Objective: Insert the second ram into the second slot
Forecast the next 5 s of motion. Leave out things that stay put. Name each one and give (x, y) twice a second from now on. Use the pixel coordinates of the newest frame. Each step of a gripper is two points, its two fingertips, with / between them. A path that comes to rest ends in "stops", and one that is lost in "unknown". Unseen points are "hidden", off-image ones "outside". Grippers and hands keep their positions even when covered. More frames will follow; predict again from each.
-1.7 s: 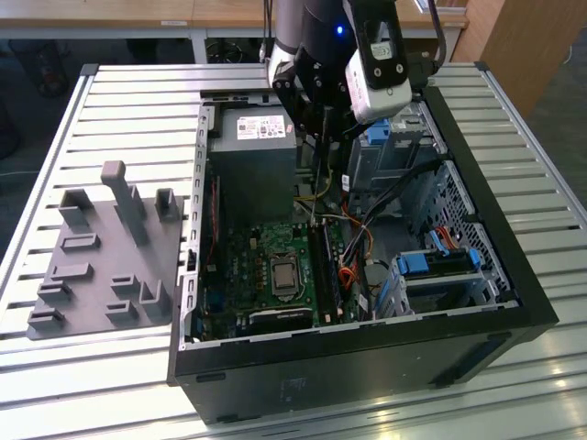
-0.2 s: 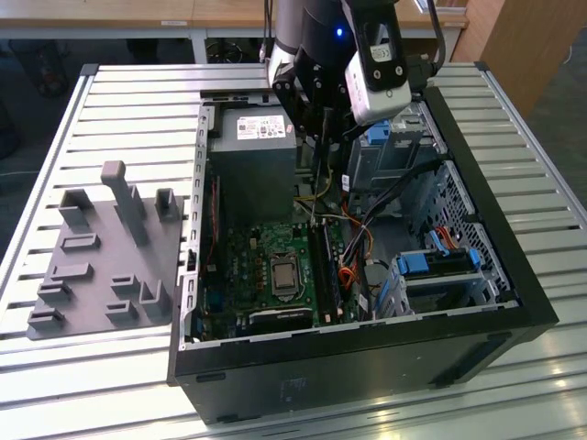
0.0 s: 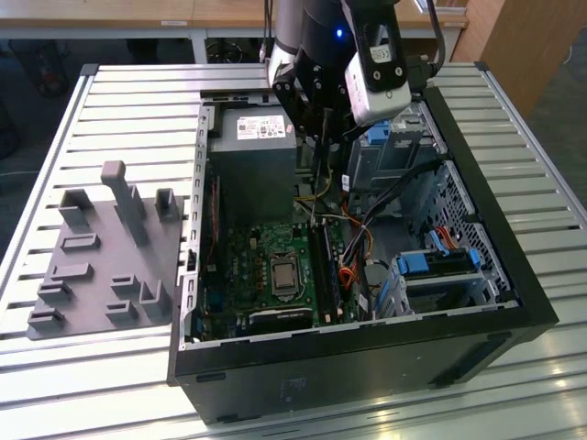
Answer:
RAM stick: (317, 179) (318, 180) (319, 182) (321, 185) (322, 188) (323, 190) (324, 192) (324, 194) stops
black robot gripper: (317, 159)/(324, 159) (317, 161)/(324, 161) (318, 163)/(324, 163) (318, 165)/(325, 165) (318, 168)/(325, 168) (319, 170)/(325, 170) (319, 172)/(326, 172) (319, 173)/(326, 173) stops

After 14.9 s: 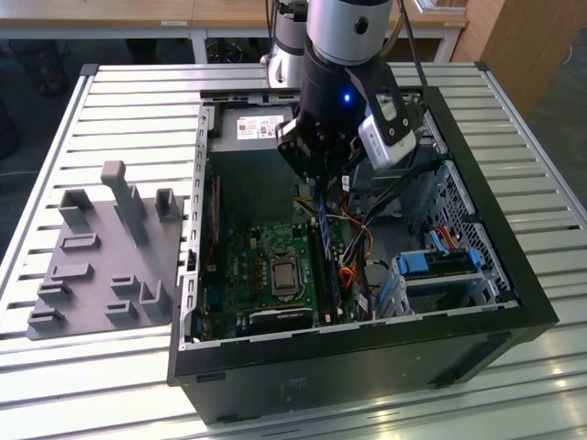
RAM stick: (322, 212) (322, 213) (322, 215) (323, 218) (323, 220) (323, 222) (323, 223) stops
black robot gripper: (317, 194)/(324, 194) (317, 196)/(324, 196) (317, 198)/(324, 198) (317, 202)/(324, 202) (318, 204)/(324, 204) (318, 205)/(324, 205) (318, 207)/(325, 207) stops

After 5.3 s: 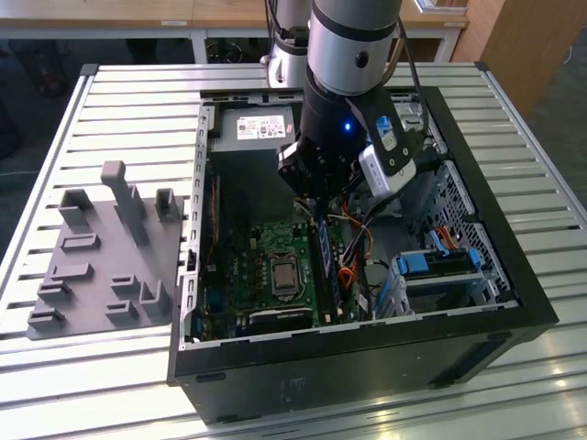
RAM stick: (323, 227) (323, 230) (323, 232) (322, 233) (322, 234) (323, 235) (324, 236) stops
black robot gripper: (318, 211)/(325, 211) (318, 214)/(324, 214) (317, 217)/(324, 217) (317, 218)/(324, 218) (317, 219)/(324, 219) (318, 219)/(324, 219) (319, 221)/(325, 221) stops

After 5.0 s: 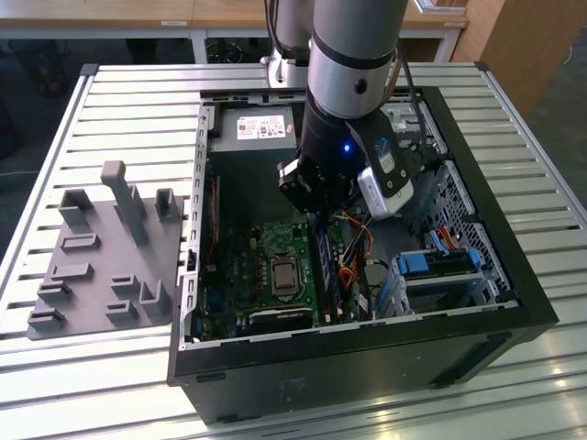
RAM stick: (323, 240) (323, 243) (324, 246) (323, 251) (323, 254) (322, 257) (322, 259) (322, 262) (322, 264) stops
black robot gripper: (318, 225)/(325, 225) (319, 228)/(325, 228) (319, 231)/(326, 231) (318, 236)/(325, 236) (318, 239)/(325, 239) (318, 242)/(324, 242) (317, 245)/(324, 245) (318, 247)/(324, 247) (318, 250)/(324, 250) stops

